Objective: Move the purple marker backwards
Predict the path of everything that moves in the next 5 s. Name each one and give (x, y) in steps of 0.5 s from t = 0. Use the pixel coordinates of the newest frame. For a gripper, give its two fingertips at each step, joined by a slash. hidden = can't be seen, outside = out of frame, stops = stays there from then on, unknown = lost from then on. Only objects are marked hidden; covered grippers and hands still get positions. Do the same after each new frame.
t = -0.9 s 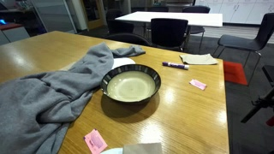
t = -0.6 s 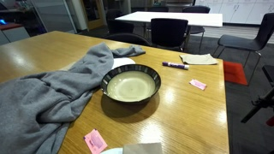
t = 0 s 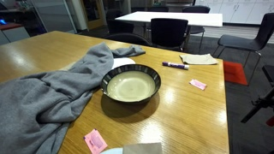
gripper: outside outside outside outside/(217, 4) (205, 18)/(203, 27) (199, 27)/(200, 37) (201, 33)/(202, 43) (198, 37)/(198, 46) (185, 44)/(186, 54) (177, 52)/(178, 62) (174, 59)/(175, 66)

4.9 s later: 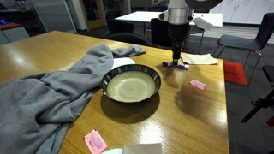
purple marker: (175, 65) (175, 65) (175, 57) (173, 46) (168, 36) (163, 36) (159, 43) (156, 49) (154, 56) (153, 59) (153, 59)
gripper: (175, 57)/(175, 65) (174, 64)/(174, 68) (173, 63)/(173, 65) (171, 47)/(172, 49) (165, 36)/(168, 37) (161, 38)/(164, 38) (160, 44)/(163, 44) (154, 51)/(157, 52) (150, 58)/(156, 59) (144, 48)/(159, 52) (149, 30)/(164, 35)

